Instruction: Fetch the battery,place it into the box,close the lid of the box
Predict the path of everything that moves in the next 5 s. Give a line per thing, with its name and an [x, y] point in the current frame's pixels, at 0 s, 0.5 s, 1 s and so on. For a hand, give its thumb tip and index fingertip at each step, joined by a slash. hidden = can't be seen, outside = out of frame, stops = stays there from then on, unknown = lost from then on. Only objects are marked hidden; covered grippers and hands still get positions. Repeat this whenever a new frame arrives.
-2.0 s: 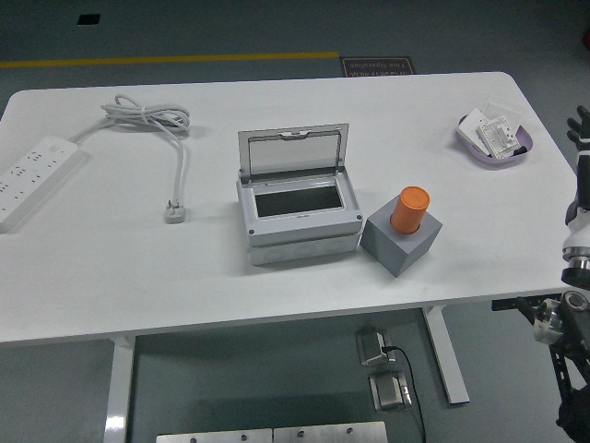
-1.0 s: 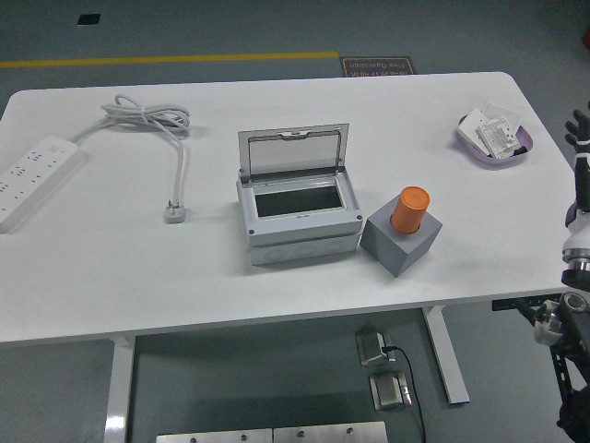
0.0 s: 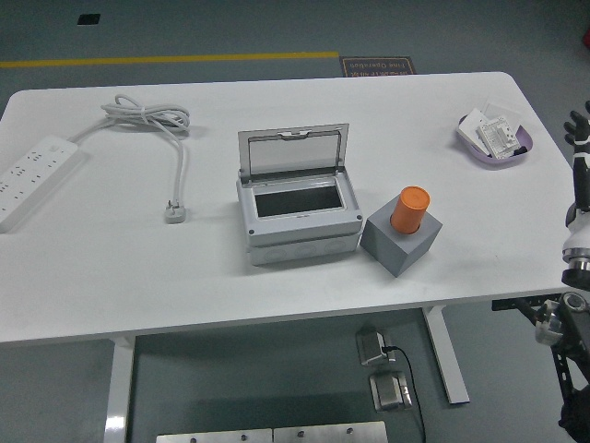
white and black robot hand: [582, 122]/[587, 103] [584, 123]/[588, 105] [586, 121]/[580, 112] [587, 121]/[580, 112] [587, 122]/[581, 113] [587, 122]/[581, 112] [587, 121]/[588, 106] [586, 120]/[586, 106] [587, 121]/[587, 108] stops

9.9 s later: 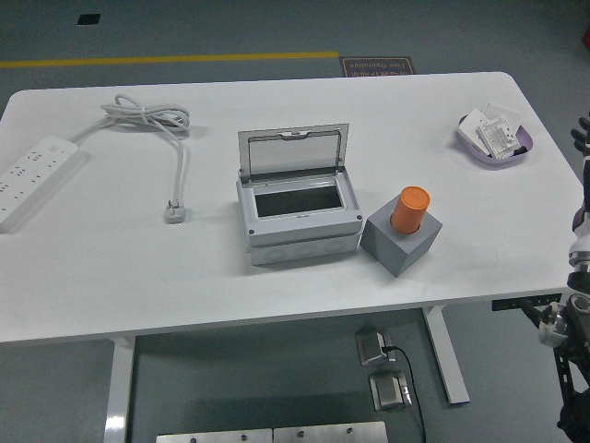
white and black robot hand: [588, 126]/[588, 113] [586, 128]/[586, 116] [584, 128]/[583, 116] [579, 125]/[576, 113] [559, 118]/[554, 107] [530, 121]/[531, 109] [506, 126]/[513, 114] [482, 135]/[486, 127] [456, 151]/[464, 137] [433, 164]/[438, 150] [423, 174]/[426, 159]
human hand on the left: outside outside outside outside [66, 3]/[76, 9] [111, 13]/[109, 23] [176, 44]/[172, 57] [246, 66]/[242, 86] [273, 116]/[265, 137] [274, 138]/[273, 156] [272, 140]/[273, 164]
human hand on the right: outside outside outside outside [92, 2]/[101, 2] [256, 25]/[261, 14] [291, 61]/[296, 61] [297, 94]/[305, 110] [297, 116]/[304, 140] [297, 129]/[307, 158] [298, 128]/[309, 162]

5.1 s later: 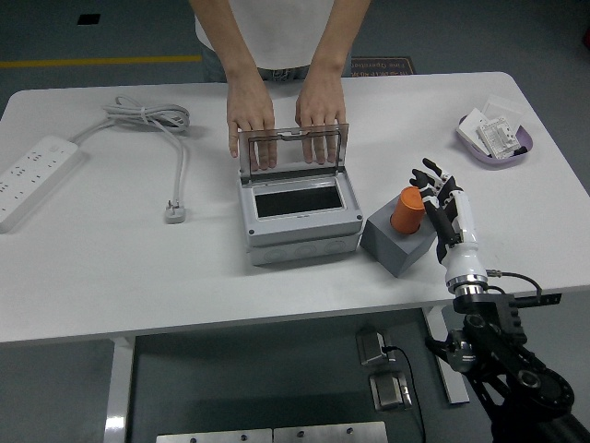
orange cylindrical battery: [410, 210] [410, 210] [410, 210] [410, 210] [410, 210] [412, 209] [413, 209] [413, 213] [412, 209] [409, 196] [400, 179]
white and black robot hand: [421, 176]/[424, 161] [403, 179]/[414, 163] [391, 191]/[410, 168] [390, 194]/[411, 169] [395, 196]/[410, 170] [400, 194]/[409, 171] [403, 191]/[408, 172] [403, 192]/[400, 184] [401, 186]/[396, 180] [396, 175]/[391, 167] [382, 158]/[377, 151]

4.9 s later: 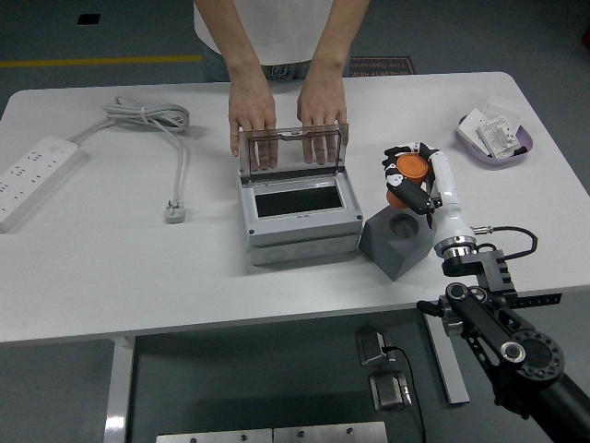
orange cylindrical battery: [407, 181] [374, 172] [333, 180] [314, 188] [312, 188] [309, 183] [313, 196] [295, 203] [290, 201] stops
white and black robot hand: [390, 160]/[385, 152] [349, 150]/[345, 145] [303, 172]/[307, 151] [285, 191]/[286, 158] [284, 195]/[282, 161] [280, 191]/[277, 158] [269, 196]/[264, 166] [254, 196]/[262, 166] [266, 143]/[277, 116] [287, 98]/[301, 75] [286, 122]/[299, 101]

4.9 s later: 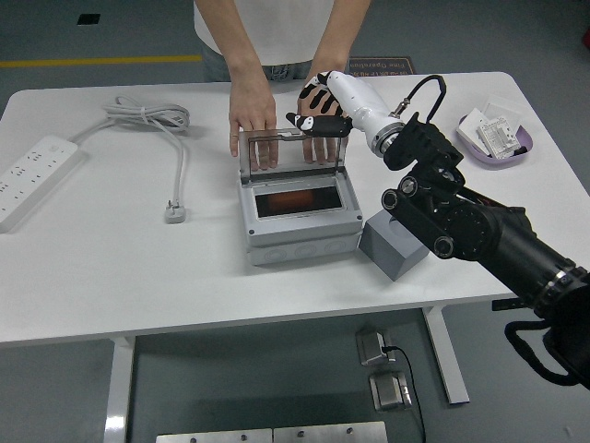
transparent box lid: [293, 152] [294, 163] [295, 174] [297, 187] [298, 194] stops
white and black robot hand: [288, 116]/[301, 96] [278, 145]/[291, 123] [271, 171]/[282, 148] [271, 188]/[280, 162] [294, 177]/[305, 149] [356, 116]/[374, 83] [450, 58]/[477, 27] [532, 58]/[556, 39] [577, 56]/[586, 42] [588, 60]/[588, 45] outside
human hand on the left: [274, 140]/[274, 167] [274, 140]/[274, 166] [274, 140]/[274, 166] [275, 130]/[276, 156] [167, 50]/[167, 71] outside outside outside outside outside outside
human hand on the right: [300, 123]/[309, 162] [300, 123]/[309, 162] [299, 122]/[308, 160] [299, 120]/[307, 156] [260, 109]/[275, 127] outside outside outside outside outside outside

